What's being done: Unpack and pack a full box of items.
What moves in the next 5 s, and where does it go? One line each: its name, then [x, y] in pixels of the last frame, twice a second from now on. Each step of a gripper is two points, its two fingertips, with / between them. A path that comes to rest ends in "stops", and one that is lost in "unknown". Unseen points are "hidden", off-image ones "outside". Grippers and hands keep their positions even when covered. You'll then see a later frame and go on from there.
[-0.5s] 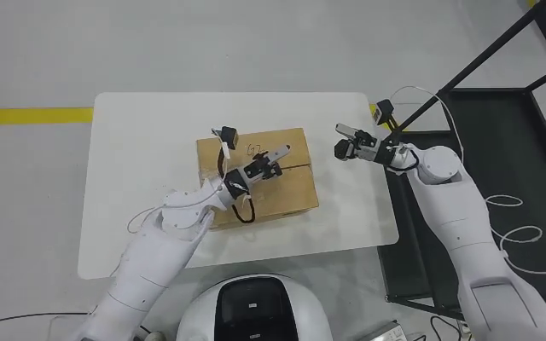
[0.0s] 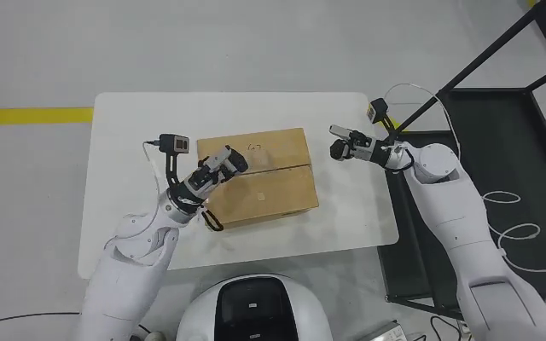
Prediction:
robot's left gripper: [245, 154]/[226, 150] [181, 153]/[150, 147] [129, 159]/[88, 148] [129, 159]/[89, 148] [101, 166]/[56, 155] [69, 172]/[12, 165] stops
robot's right gripper: [332, 127]/[329, 147] [312, 134]/[312, 149] [280, 148]/[283, 157] [274, 148]/[277, 159] [227, 158]/[242, 164] [196, 170]/[218, 176] [172, 181]/[201, 182] [181, 169]/[210, 173] [196, 168]/[226, 174] [216, 163]/[244, 172] [243, 151]/[267, 166]

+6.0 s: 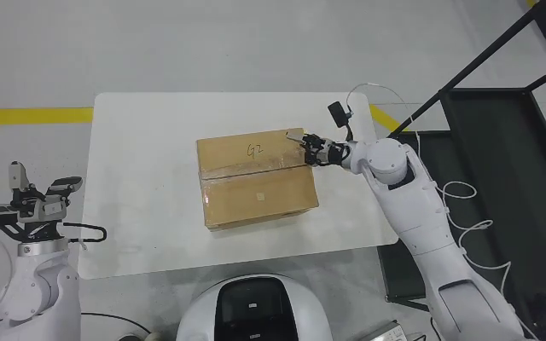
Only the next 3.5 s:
robot's right gripper: [286, 132]/[306, 155] [261, 134]/[280, 149] [198, 166]/[224, 176] [195, 155]/[224, 167] [220, 149]/[245, 165] [255, 147]/[276, 167] [287, 141]/[303, 167] [323, 124]/[326, 150]

